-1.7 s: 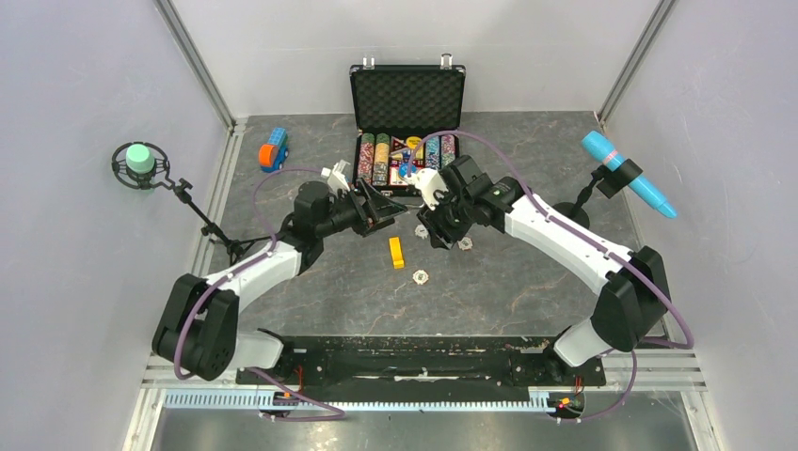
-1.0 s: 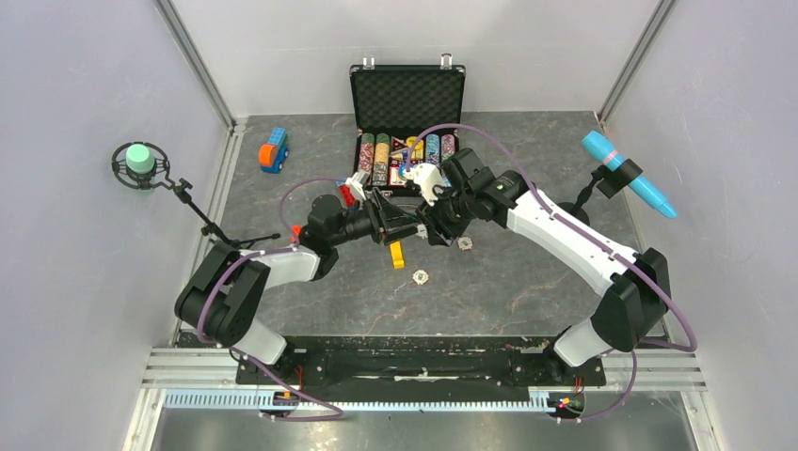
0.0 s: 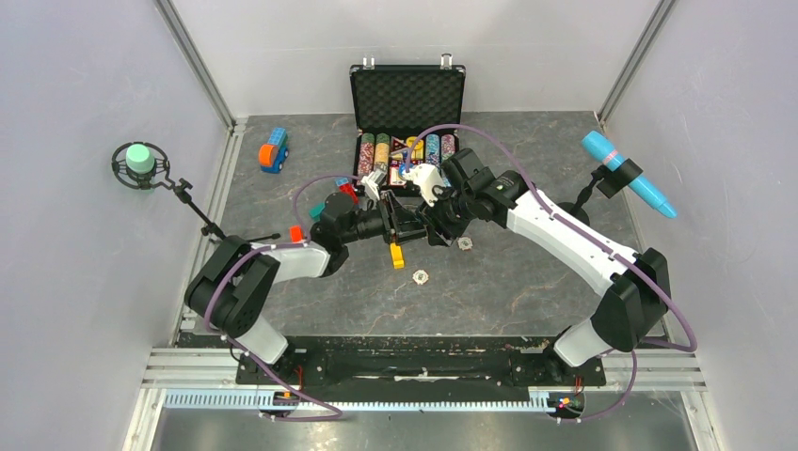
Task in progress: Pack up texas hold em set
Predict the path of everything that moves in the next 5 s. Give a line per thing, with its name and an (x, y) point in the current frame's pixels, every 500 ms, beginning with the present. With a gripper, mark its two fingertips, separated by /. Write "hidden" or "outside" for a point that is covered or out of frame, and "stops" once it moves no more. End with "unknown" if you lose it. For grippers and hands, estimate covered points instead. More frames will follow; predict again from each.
robot's right gripper: (431, 240)/(438, 229) (431, 239)/(439, 228) (431, 235)/(439, 223) (431, 235)/(439, 223) (428, 232)/(442, 212) (458, 202)/(472, 195) (444, 212)/(451, 208) (443, 219)/(447, 216) (442, 221)/(444, 219) stops

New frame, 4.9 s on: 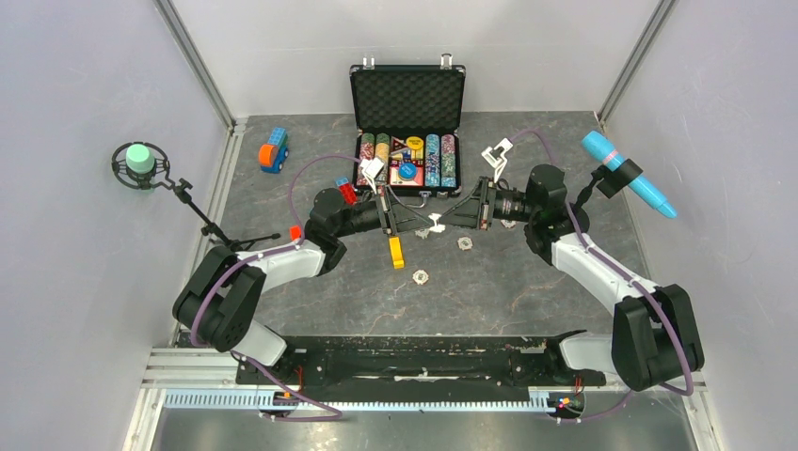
white poker chip: (436, 223) (437, 215) (437, 206) (426, 199) (390, 192) hidden hidden hidden hidden hidden hidden
robot's left gripper: (434, 222)/(434, 222) (434, 222)/(435, 222) (421, 211)/(433, 208) (375, 210)/(401, 206) (333, 211)/(364, 208) (324, 211)/(355, 206) stops
robot's right gripper: (439, 220)/(439, 219) (439, 220)/(439, 220) (442, 208)/(443, 208) (428, 202)/(428, 202) (392, 190)/(392, 189) (372, 172)/(372, 171) (373, 178)/(373, 178) (376, 175)/(376, 174) (376, 171)/(377, 170) (383, 164)/(383, 163) (385, 171)/(385, 171)

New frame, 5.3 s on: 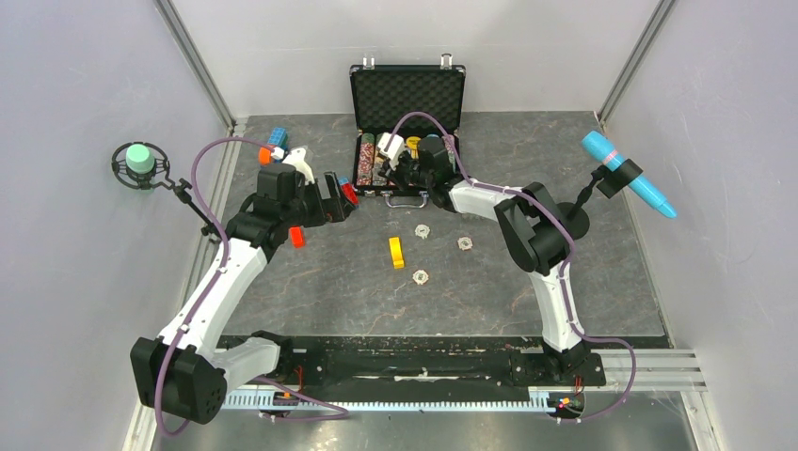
robot's right gripper: (380, 171)/(380, 170) (378, 170)/(379, 170) (377, 178)/(377, 177) (377, 174)/(377, 174) (382, 168)/(383, 167) (391, 166)/(391, 166) (390, 158)/(390, 158) (377, 164)/(378, 164) (378, 175)/(378, 174) stops

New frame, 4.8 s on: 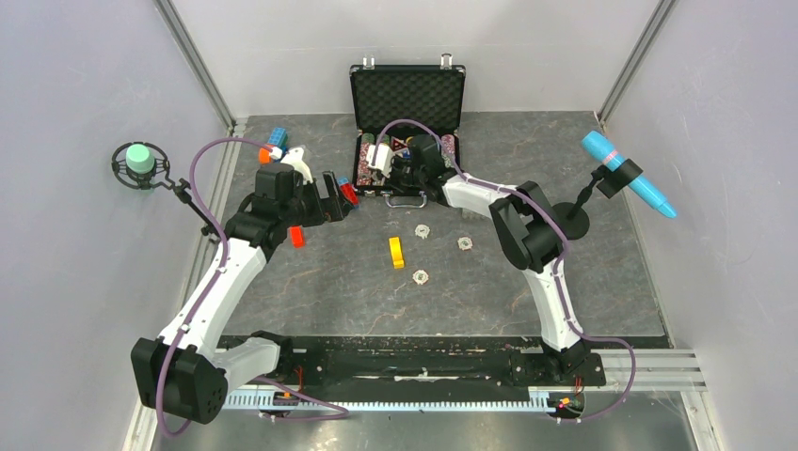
robot's right gripper: (379, 176)/(379, 176) (381, 182)/(382, 176) (381, 182)/(383, 174) (387, 168)/(391, 159) (417, 175)/(425, 168) (426, 205)/(443, 198) (416, 228)/(435, 220) (412, 231)/(433, 222) (415, 235)/(432, 227) stops

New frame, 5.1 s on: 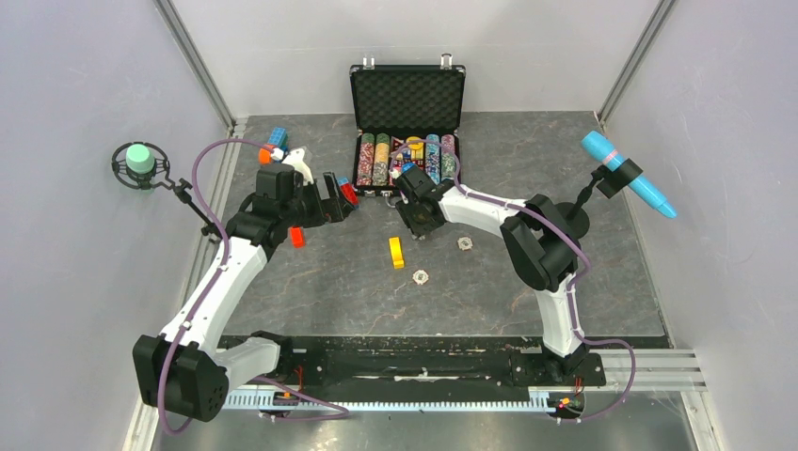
white poker chip: (421, 230) (421, 230) hidden (419, 229) hidden hidden hidden hidden hidden hidden (394, 212)
robot's left gripper: (321, 212)/(352, 207) (321, 212)/(352, 207) (323, 214)/(353, 207) (346, 214)/(368, 204) (369, 213)/(380, 204) (383, 219)/(392, 212) (390, 223)/(397, 218) (395, 222)/(398, 220) (398, 219)/(398, 219) (396, 219)/(396, 219) (391, 208)/(391, 208)
robot's right gripper: (417, 235)/(428, 229) (417, 233)/(428, 227) (416, 225)/(427, 218) (413, 225)/(422, 216) (408, 231)/(413, 220) (401, 229)/(406, 217) (400, 229)/(404, 217) (399, 229)/(404, 217) (399, 229)/(404, 217) (400, 229)/(406, 213) (415, 215)/(419, 209)

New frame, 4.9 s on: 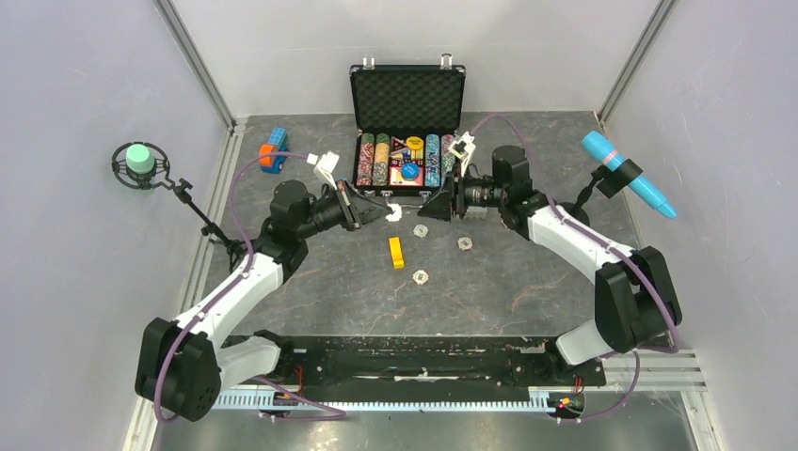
robot's left gripper: (391, 209)/(391, 209) (393, 209)/(393, 209) (394, 209)/(394, 209) (394, 209)/(394, 209) (401, 210)/(401, 210) (401, 209)/(401, 209) (401, 209)/(401, 209) (398, 209)/(404, 211) (365, 201)/(386, 198) (333, 210)/(361, 205) (324, 211)/(353, 207)
robot's right gripper: (418, 212)/(422, 207) (411, 207)/(407, 209) (413, 179)/(434, 166) (426, 194)/(442, 186) (409, 202)/(414, 196) (407, 204)/(409, 202) (406, 208)/(406, 207) (406, 210)/(406, 209) (408, 190)/(408, 190) (392, 185)/(392, 185) (389, 164)/(389, 163)

